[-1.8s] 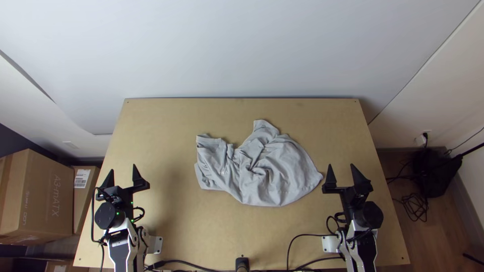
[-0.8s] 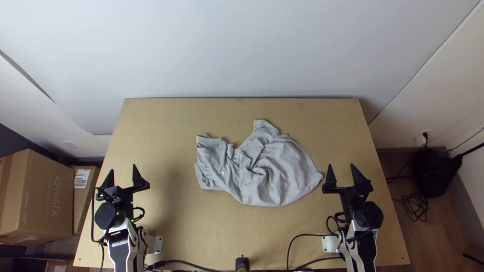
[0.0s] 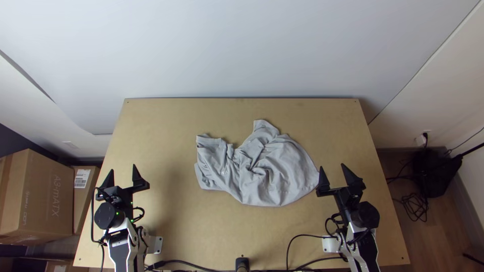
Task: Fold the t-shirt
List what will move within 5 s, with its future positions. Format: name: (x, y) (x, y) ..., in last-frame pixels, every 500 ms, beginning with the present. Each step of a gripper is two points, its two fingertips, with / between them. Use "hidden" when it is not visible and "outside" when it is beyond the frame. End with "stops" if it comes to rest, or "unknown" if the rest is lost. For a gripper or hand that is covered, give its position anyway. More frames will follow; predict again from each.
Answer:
robot's left gripper: (114, 169)/(139, 164) (102, 163)/(129, 158) (75, 146)/(106, 139) (76, 161)/(106, 151) (78, 164)/(107, 154) stops
robot's right gripper: (320, 166)/(343, 163) (337, 155)/(363, 153) (344, 111)/(376, 107) (301, 81)/(330, 71) (259, 106)/(282, 98) (245, 146)/(266, 139) (235, 151)/(253, 142) (238, 139)/(250, 129) (237, 149)/(245, 135) (234, 155)/(241, 141) (231, 158)/(237, 144)

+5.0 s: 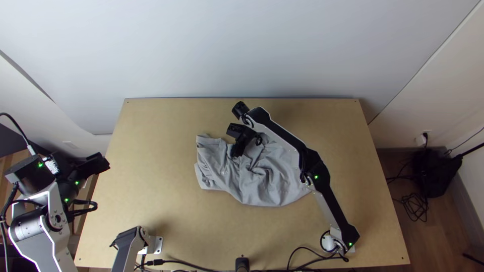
light grey t-shirt: (259, 168) (259, 168) (258, 162) (257, 150) (259, 141) (261, 139) (262, 138) (265, 132) (244, 125) (223, 120) (235, 125)
robot's left gripper: (76, 165)/(105, 153) (76, 165)/(104, 153) (80, 163)/(108, 152) (137, 164)/(161, 169) (177, 170)/(195, 184) (199, 166)/(214, 181) (214, 165)/(229, 179) (206, 146)/(223, 156) (155, 106)/(179, 112) (125, 90)/(129, 90) (170, 83)/(170, 83)
robot's right gripper: (231, 158)/(237, 144) (230, 158)/(236, 144) (228, 138)/(237, 123) (236, 96)/(253, 83) (252, 71)/(276, 61) (256, 67)/(282, 57) (256, 67)/(283, 58) (267, 66)/(294, 58) (262, 74)/(292, 57) (256, 61)/(295, 35) (292, 73)/(320, 66)

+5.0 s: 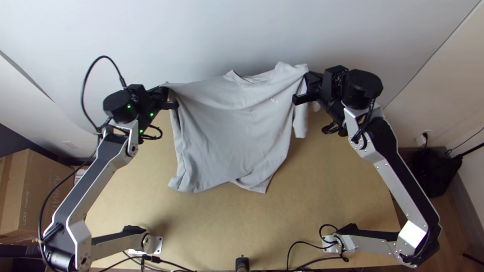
light grey t-shirt: (235, 125) (249, 136) (251, 140) (251, 141) (252, 141) (254, 141) (257, 139) (254, 153) (256, 152) stops
robot's left gripper: (170, 83)/(170, 83) (190, 92)/(211, 96) (204, 106)/(223, 117) (241, 162)/(247, 186) (254, 175)/(256, 197) (253, 168)/(256, 189) (238, 149)/(248, 170) (215, 186)/(217, 213) (235, 187)/(236, 209) (238, 151)/(246, 170) (228, 177)/(238, 198)
robot's right gripper: (292, 73)/(320, 66) (305, 73)/(332, 70) (302, 76)/(327, 75) (303, 78)/(327, 78) (305, 82)/(329, 82) (304, 84)/(329, 83) (311, 86)/(336, 86) (321, 93)/(346, 95) (326, 99)/(349, 103) (328, 102)/(349, 107) (330, 103)/(350, 110)

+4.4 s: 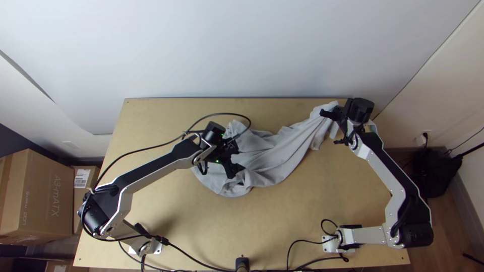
light grey t-shirt: (259, 151) (259, 152) (260, 152) (260, 152) (261, 152) (261, 152) (261, 151) (260, 146) (253, 136) (241, 108) (244, 104)
robot's left gripper: (240, 154)/(247, 173) (230, 170)/(240, 190) (237, 190)/(249, 210) (244, 195)/(255, 214) (246, 191)/(259, 209) (250, 188)/(263, 205) (248, 183)/(262, 199) (215, 146)/(233, 159) (177, 117)/(196, 123) (154, 68)/(154, 68) (106, 7)/(106, 7)
robot's right gripper: (327, 102)/(348, 107) (330, 103)/(350, 110) (331, 103)/(351, 110) (333, 101)/(353, 109) (334, 99)/(354, 107) (332, 100)/(352, 108) (331, 103)/(351, 111) (335, 109)/(355, 117) (334, 108)/(356, 114) (327, 91)/(351, 95) (351, 23)/(378, 29)

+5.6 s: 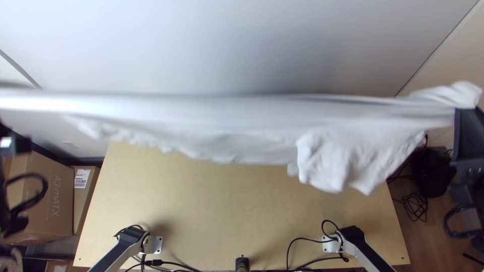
light grey t-shirt: (259, 128) (245, 180) (244, 192) (242, 182) (238, 156) stops
robot's left gripper: outside (74, 130)/(74, 130) (157, 138)/(157, 138) (163, 115)/(165, 115) (159, 102)/(177, 100) (154, 97)/(172, 93) (143, 95)/(163, 90) (136, 99)/(157, 95) (134, 102)/(156, 97) (131, 106)/(153, 101) (156, 155)/(175, 165)
robot's right gripper: (447, 92)/(475, 81) (368, 108)/(396, 102) (302, 123)/(321, 124) (285, 107)/(303, 109) (281, 92)/(298, 95) (301, 87)/(319, 92) (317, 131)/(337, 138) (309, 156)/(329, 160) (302, 162)/(321, 165) (299, 167)/(317, 169) (303, 165)/(321, 168)

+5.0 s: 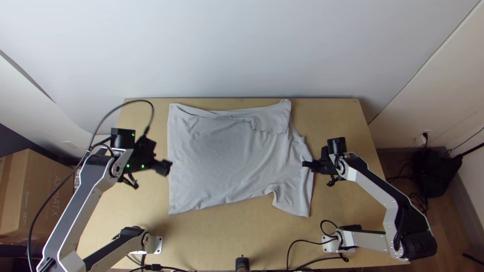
light grey t-shirt: (239, 156) (239, 156) (240, 156) (242, 154) (243, 143) (240, 122) (232, 103) (216, 88) (228, 144) (240, 203) (230, 213)
robot's left gripper: (156, 155)/(175, 165) (159, 197)/(170, 216) (166, 198)/(176, 217) (166, 197)/(175, 217) (159, 162)/(179, 169) (133, 124)/(157, 124) (102, 71)/(102, 71) (58, 40)/(58, 40) outside (10, 130)/(16, 129) (140, 152)/(140, 152)
robot's right gripper: (303, 165)/(321, 168) (304, 163)/(322, 166) (304, 163)/(323, 166) (310, 161)/(328, 166) (319, 150)/(338, 156) (331, 109)/(353, 114) (339, 64)/(364, 68) (358, 27)/(388, 32) (474, 85)/outside (447, 114)/(464, 105) (307, 153)/(324, 153)

